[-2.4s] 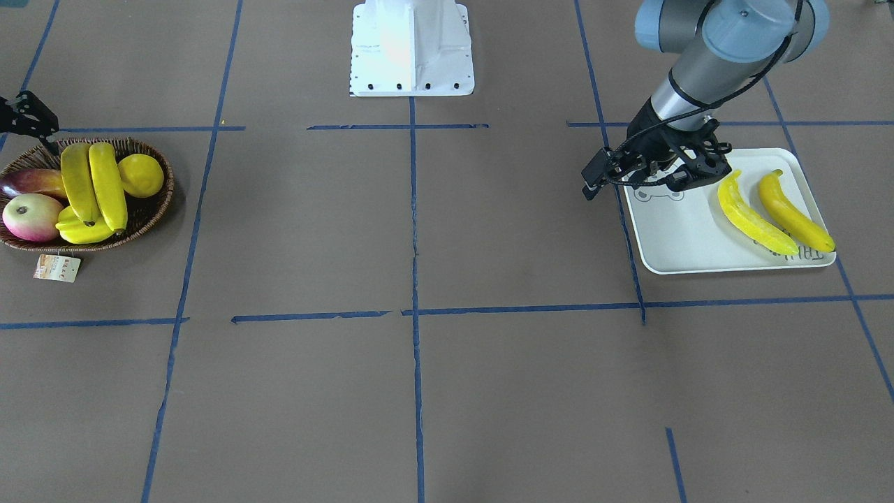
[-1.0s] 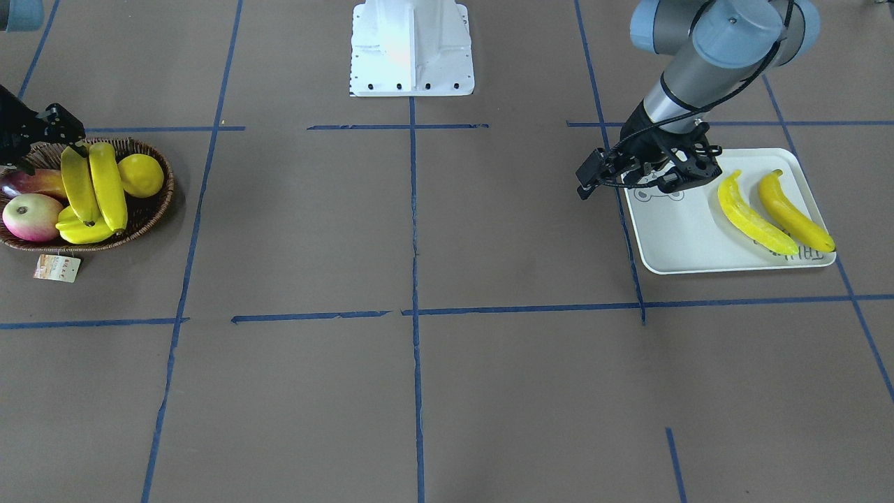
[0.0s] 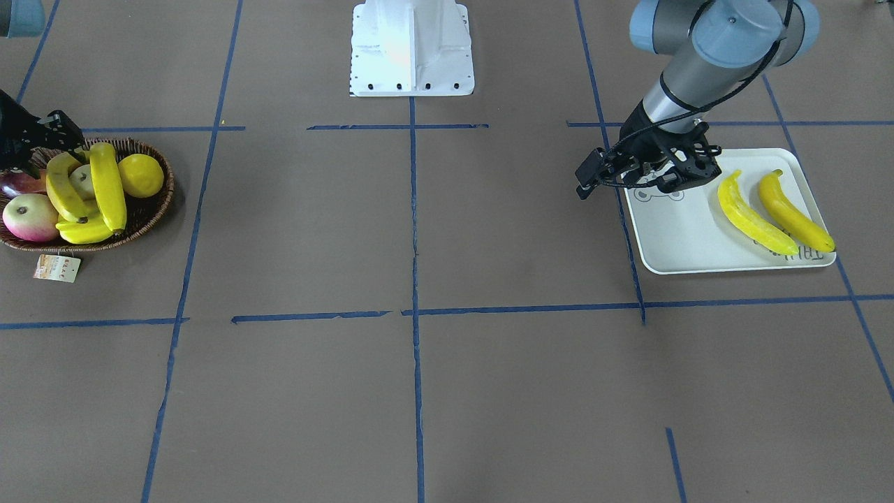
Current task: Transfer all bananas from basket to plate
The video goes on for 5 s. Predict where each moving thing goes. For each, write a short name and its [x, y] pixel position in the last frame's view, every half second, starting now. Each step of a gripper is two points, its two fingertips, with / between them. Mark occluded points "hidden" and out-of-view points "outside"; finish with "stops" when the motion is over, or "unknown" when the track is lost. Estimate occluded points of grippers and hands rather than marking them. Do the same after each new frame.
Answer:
brown-speckled yellow banana: [64, 184] [61, 183] [59, 183] [59, 183] [58, 183] [58, 183] [56, 181] [54, 179] [52, 169] [45, 163] [35, 161]
robot's right gripper: [84, 162]/[41, 176] [84, 163]/[42, 177] [81, 162]/[39, 176] [79, 163]/[40, 175] [81, 163]/[50, 173] [79, 164]/[49, 173] [78, 165]/[48, 174] [74, 166]/[52, 173] [72, 162]/[52, 168] [54, 154]/[34, 160] [15, 144]/outside

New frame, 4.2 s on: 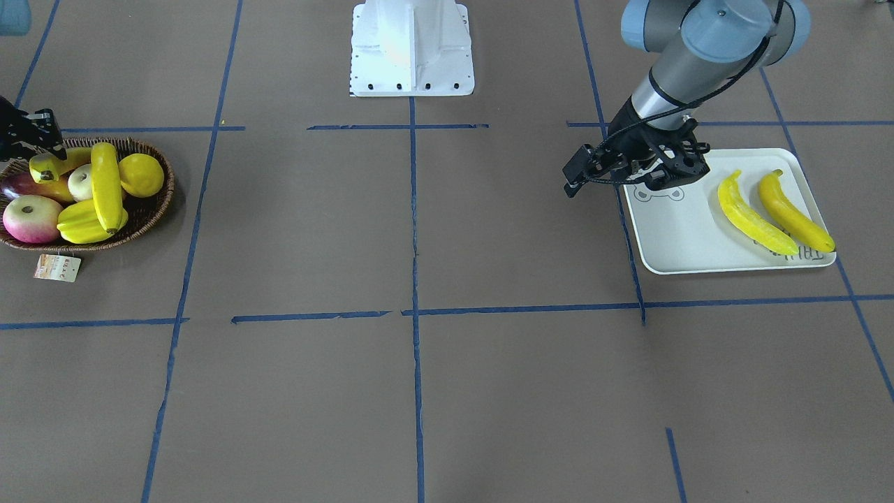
brown-speckled yellow banana: [52, 165] [41, 162] [31, 159] [20, 157] [121, 142] [232, 127] [308, 112] [330, 98] [352, 85] [368, 75] [372, 75]
robot's left gripper: [613, 183]/[570, 191] [613, 183]/[570, 191] [612, 183]/[569, 191] [603, 181]/[560, 189] [583, 178]/[540, 180] [555, 180]/[518, 171] [534, 174]/[502, 156] [479, 132]/[449, 107] [431, 105]/[402, 78] [403, 95]/[373, 67] [396, 97]/[366, 68]
robot's right gripper: [66, 158]/[47, 165] [39, 150]/[19, 156] outside outside [96, 167]/[76, 177] [238, 139]/[220, 147] [331, 95]/[312, 103] [368, 72]/[350, 80] [378, 65]/[360, 73] [384, 61]/[366, 69] [388, 60]/[370, 68]

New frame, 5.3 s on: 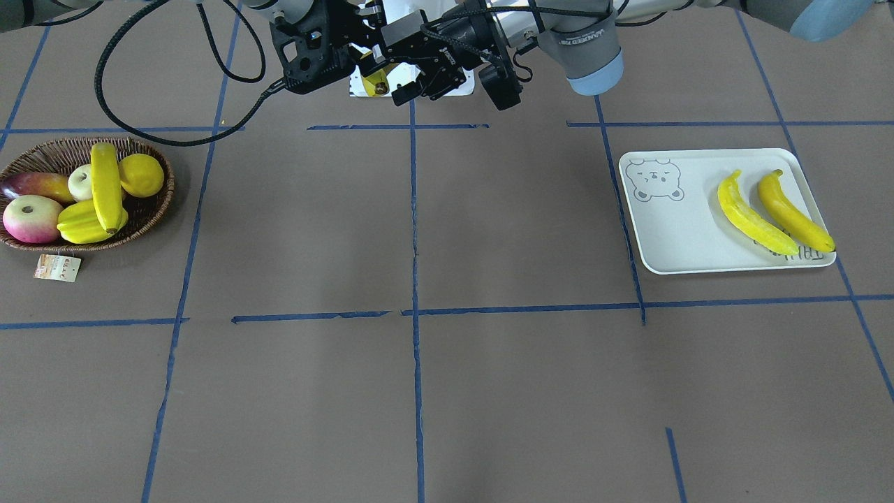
brown-speckled yellow banana: [374, 75] [376, 75] [376, 72] [372, 67] [368, 62] [402, 84] [445, 111] [506, 137] [612, 158] [716, 179] [727, 196]
robot's left gripper: [394, 97]/[364, 69] [392, 97]/[361, 69] [383, 95]/[357, 71] [379, 94]/[361, 78] [378, 92]/[364, 80] [381, 100]/[368, 89] [412, 140]/[399, 132] [542, 185]/[530, 183] [667, 200]/[655, 199] [730, 217]/[720, 217] [744, 233]/[734, 233]
robot's right gripper: [388, 59]/[370, 67] [389, 58]/[371, 66] [389, 57]/[371, 65] [389, 55]/[369, 64] [396, 35]/[347, 59] [390, 18]/[341, 46] [372, 2]/[322, 35] [313, 50]/[260, 75] [245, 112]/[190, 126] [209, 135]/[152, 147] [206, 137]/[149, 149]

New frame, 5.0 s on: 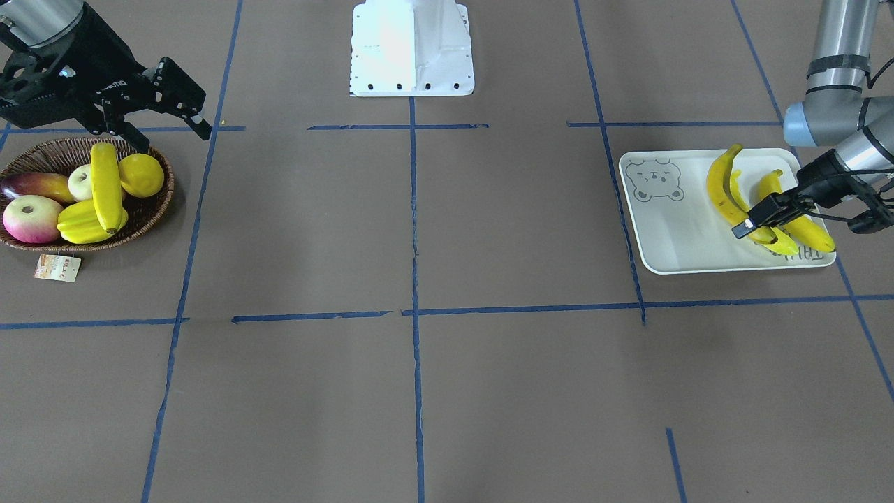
brown-speckled yellow banana: [728, 197] [714, 208] [700, 219] stops
bright yellow banana: [106, 186] [106, 186] [106, 186] [106, 186] [106, 186] [106, 186] [103, 186] [101, 186] [100, 181] [99, 176] [127, 167]
robot's left gripper: [744, 234]/[734, 234] [755, 232]/[731, 229] [758, 228]/[738, 224] [754, 229]/[738, 229] [754, 229]/[739, 229] [752, 230]/[737, 229] [751, 229]/[736, 229] [751, 230]/[736, 229] [751, 230]/[735, 229] [747, 231]/[732, 229] [719, 233]/[703, 232]
robot's right gripper: [206, 137]/[149, 149] [201, 140]/[143, 151] [165, 155]/[105, 164] [108, 155]/[52, 166] [108, 153]/[50, 164] [127, 153]/[72, 164] [128, 156]/[77, 166] [115, 162]/[91, 167] [90, 157]/[66, 162] [62, 139]/[38, 146] [140, 135]/[119, 145]

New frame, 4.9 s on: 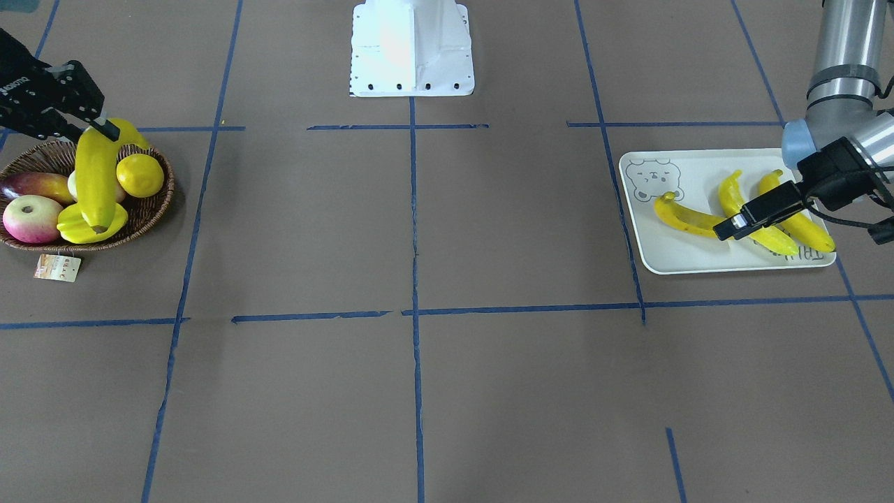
bright yellow banana: [98, 172] [250, 144] [320, 125] [380, 107] [418, 96] [420, 100] [427, 102] [436, 104] [483, 118] [579, 147] [675, 177]
robot's left gripper: [730, 234]/[715, 233] [648, 214]/[630, 209] [529, 195]/[512, 192] [468, 165]/[447, 159] [443, 140]/[420, 132] [428, 115]/[404, 103] [421, 110]/[402, 101] [419, 108]/[409, 104] [478, 145]/[468, 143] [625, 189]/[617, 188] [730, 196]/[722, 197]
robot's right gripper: [117, 137]/[96, 147] [263, 110]/[243, 123] [383, 85]/[363, 98] [429, 69]/[410, 83] [433, 70]/[414, 83] [434, 71]/[415, 84] [435, 69]/[416, 83] [446, 50]/[403, 79] [423, 33]/[377, 68] [369, 48]/[323, 79] [331, 77]/[286, 102]

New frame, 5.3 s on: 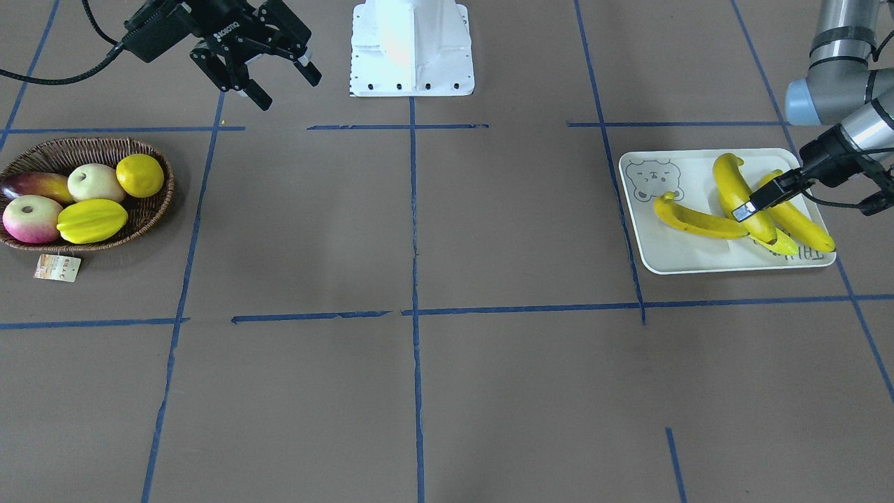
bright yellow banana: [738, 196] [715, 188] [694, 182] stops
robot's left gripper: [742, 214]/[734, 217] [720, 223]/[710, 225] [723, 215]/[701, 217] [750, 209]/[727, 210] [837, 228]/[811, 225] outside outside outside outside outside outside
robot's right gripper: [318, 86]/[273, 109] [300, 98]/[254, 118] [280, 110]/[234, 128] [196, 162]/[140, 174] [59, 216]/outside outside outside outside outside outside outside

